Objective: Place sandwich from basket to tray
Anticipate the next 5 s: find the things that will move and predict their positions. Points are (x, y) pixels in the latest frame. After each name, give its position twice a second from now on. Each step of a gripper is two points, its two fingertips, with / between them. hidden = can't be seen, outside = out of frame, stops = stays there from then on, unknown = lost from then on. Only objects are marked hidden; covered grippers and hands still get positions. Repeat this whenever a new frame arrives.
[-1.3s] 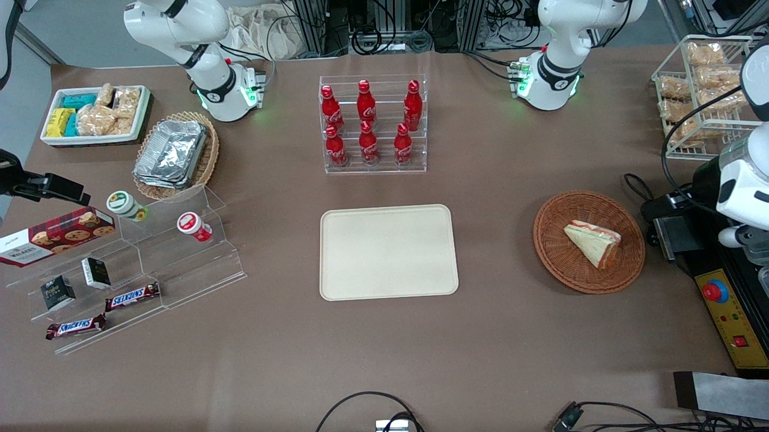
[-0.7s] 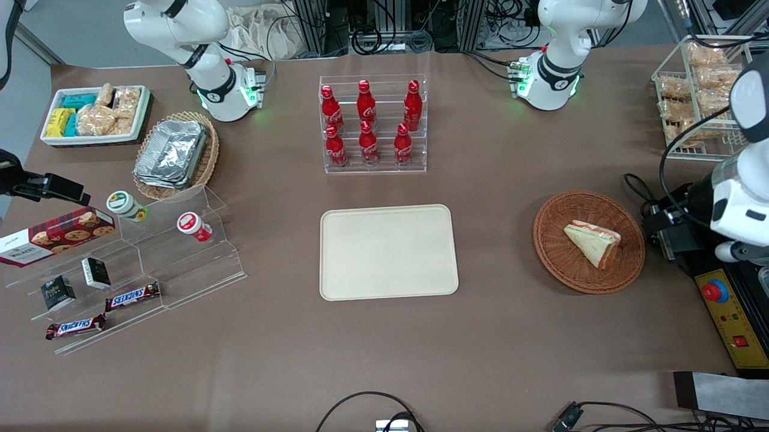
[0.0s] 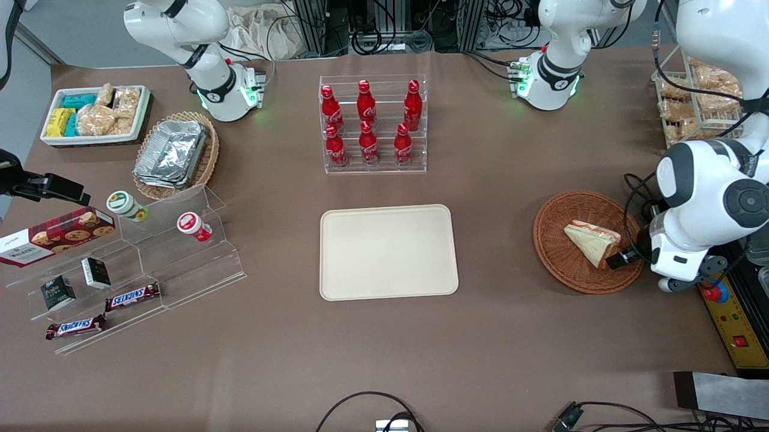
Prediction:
wrapped triangular sandwich: (594, 242) (594, 242) (594, 242) (592, 244) (603, 254) (597, 260) (492, 253) hidden hidden hidden (441, 251)
gripper: (611, 263)/(642, 246) (600, 260)/(630, 247) (596, 253)/(626, 241) (590, 248)/(612, 239) (601, 260)/(613, 257) (600, 259)/(609, 259) (492, 262)/(500, 262) (439, 243)/(446, 242) (434, 250)/(443, 249) (432, 256)/(464, 252) (501, 225)/(541, 221)

